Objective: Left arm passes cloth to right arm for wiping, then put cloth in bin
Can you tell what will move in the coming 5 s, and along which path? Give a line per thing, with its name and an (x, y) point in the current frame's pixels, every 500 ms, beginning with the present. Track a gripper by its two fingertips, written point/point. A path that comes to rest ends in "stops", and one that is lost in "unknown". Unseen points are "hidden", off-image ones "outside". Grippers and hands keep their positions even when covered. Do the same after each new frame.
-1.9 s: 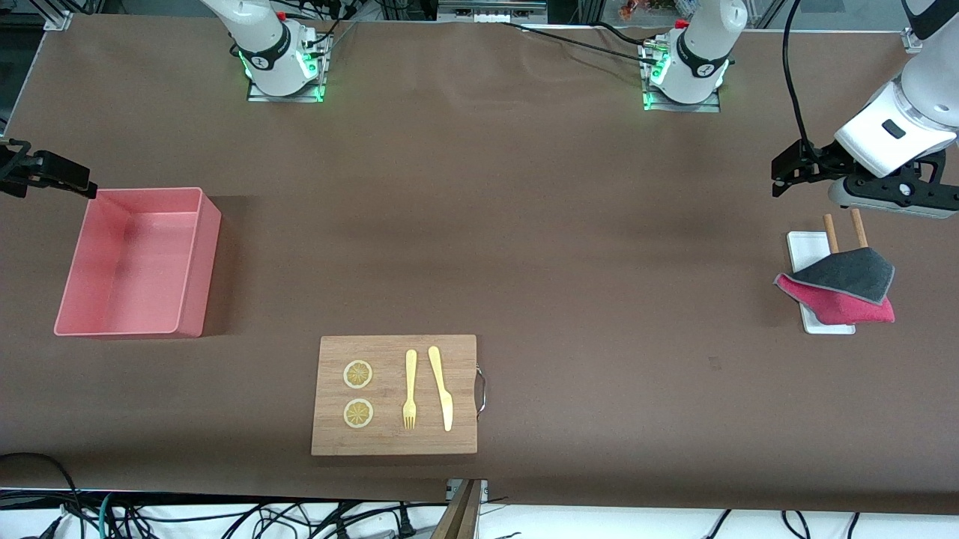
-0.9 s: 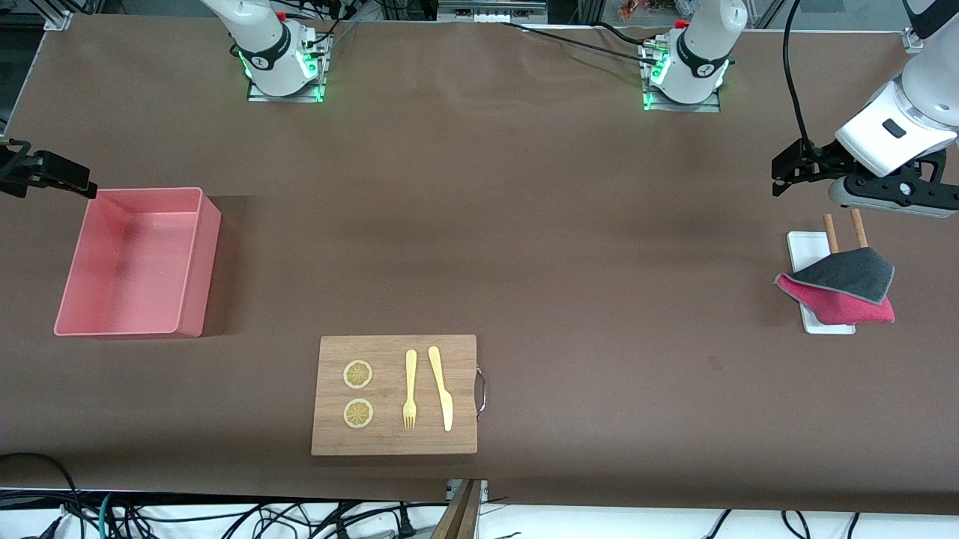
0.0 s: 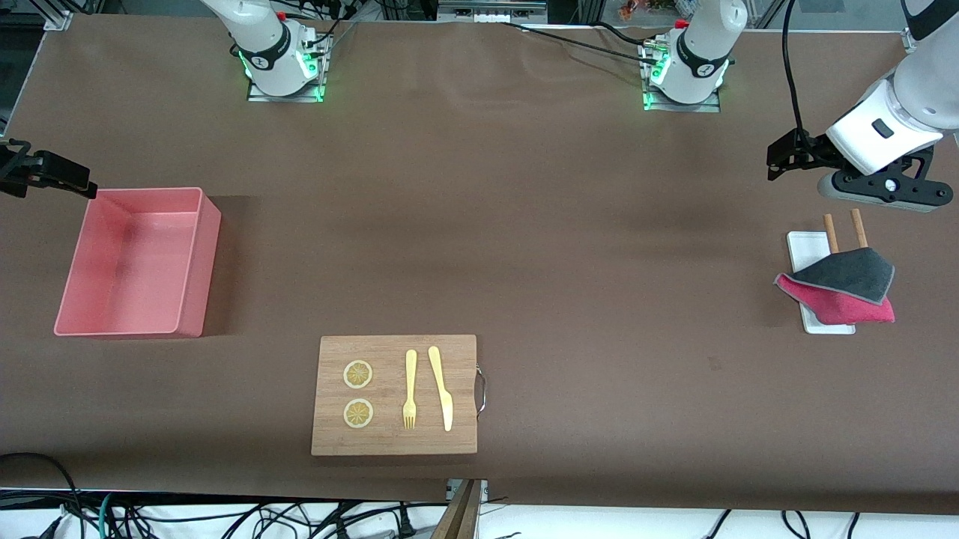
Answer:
grey and pink cloth: (841, 286) (841, 286) (841, 286) (841, 286) (841, 286) (841, 286) (841, 286) (841, 286) (843, 284) (877, 273) (793, 220)
robot's left gripper: (772, 175)/(832, 184) (787, 172)/(847, 186) (856, 182)/(907, 205) (899, 209)/(933, 238) (903, 241)/(929, 270) (881, 262)/(901, 288) (878, 269)/(888, 282) (887, 272)/(888, 272) (891, 266)/(891, 266) (904, 228)/(904, 228) (840, 196)/(841, 196)
robot's right gripper: (28, 191)/(92, 193) (28, 191)/(92, 193) (28, 191)/(92, 193) (28, 191)/(92, 193) (28, 191)/(93, 193) (28, 194)/(93, 195) (29, 194)/(94, 195) (36, 196)/(100, 196) (60, 215)/(120, 215) (117, 234)/(170, 239) (212, 244)/(256, 261)

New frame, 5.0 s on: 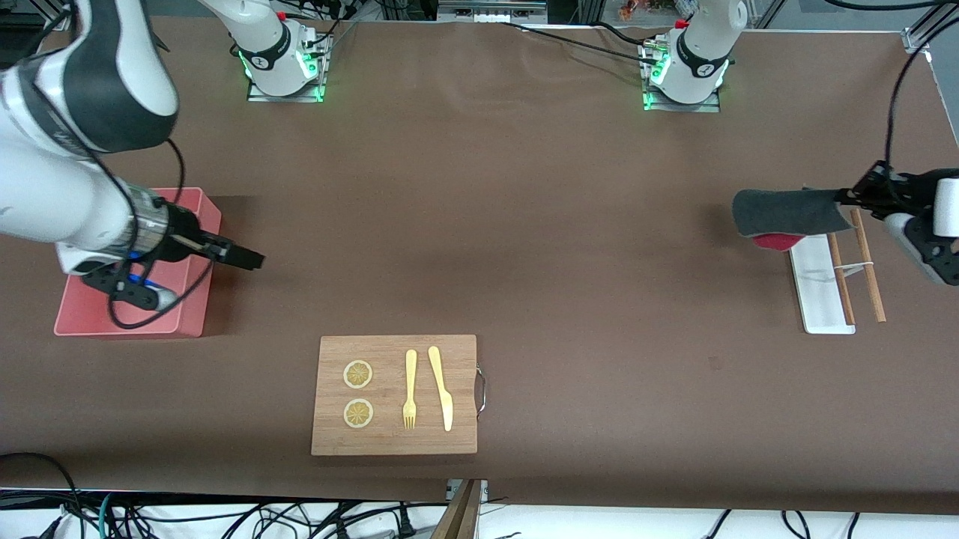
grey and pink cloth: (788, 217) (701, 219) (588, 203) (532, 213) (500, 220) (484, 254) (481, 248) (480, 242) (480, 238) (466, 241) (442, 249)
robot's left gripper: (836, 194)/(836, 195) (722, 172)/(723, 172) (599, 167)/(599, 167) (540, 158)/(540, 159) (507, 184)/(507, 185) (483, 205)/(483, 206) (480, 205)/(480, 206) (480, 205)/(480, 206) (480, 205)/(480, 206) (480, 205)/(480, 206) (481, 189)/(485, 221)
robot's right gripper: (219, 245)/(262, 262) (289, 251)/(326, 277) (365, 259)/(395, 291) (411, 269)/(434, 304) (432, 273)/(453, 308) (440, 251)/(466, 284) (433, 239)/(461, 271) (442, 236)/(463, 262) (448, 232)/(463, 250) (451, 245)/(451, 245) (435, 251)/(435, 252)

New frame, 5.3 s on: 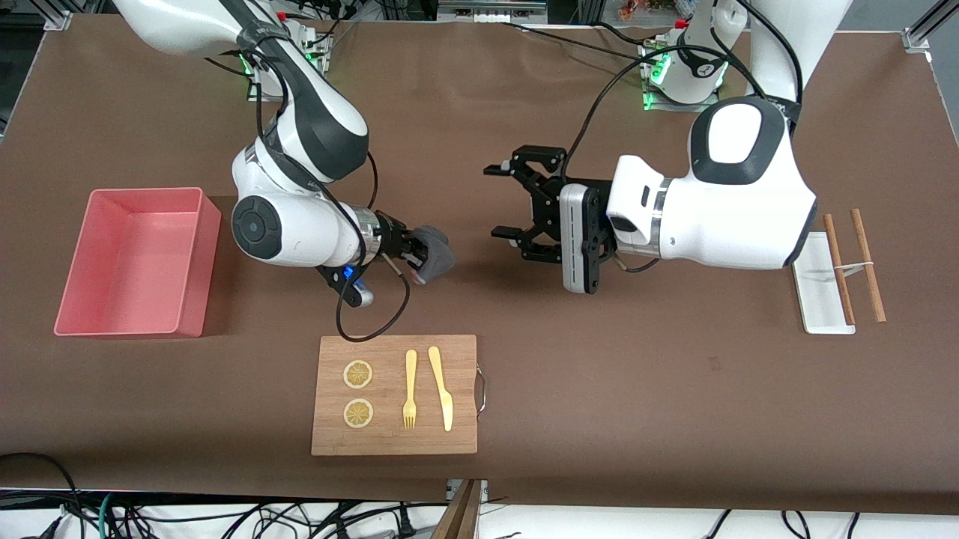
grey and pink cloth: (430, 253) (432, 252) (403, 252) (353, 259) (309, 267) (307, 273) (340, 278) (378, 283) (414, 286) (420, 279) (387, 276)
robot's left gripper: (487, 172)/(494, 226) (555, 152)/(562, 215) (664, 193)/(687, 246) (756, 216)/(794, 265) (800, 209)/(860, 230) (791, 194)/(851, 208) (786, 202)/(846, 216) stops
robot's right gripper: (425, 243)/(425, 243) (415, 240)/(416, 240) (379, 250)/(380, 250) (315, 268)/(316, 268) (262, 278)/(262, 278) (272, 289)/(273, 289) (326, 295)/(326, 295) (386, 293)/(386, 294) (422, 292)/(423, 292) (416, 281)/(417, 282) (351, 283)/(352, 283)

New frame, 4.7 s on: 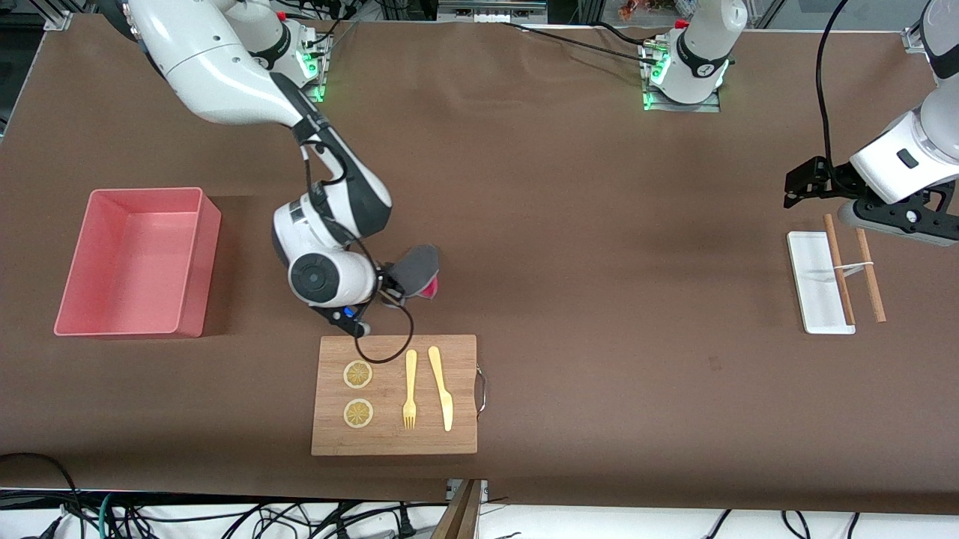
grey and pink cloth: (414, 275) (363, 277) (316, 278) (269, 279) (215, 267) (157, 245) (119, 229) (147, 237) (157, 241) (163, 246) (162, 249)
robot's right gripper: (387, 279)/(388, 280) (331, 287)/(332, 287) (284, 294)/(285, 295) (248, 286)/(249, 287) (190, 252)/(191, 252) (91, 233)/(92, 233) (82, 228)/(83, 228) (118, 238)/(119, 238) (137, 257)/(143, 257) (92, 266)/(131, 264) (56, 235)/(108, 226)

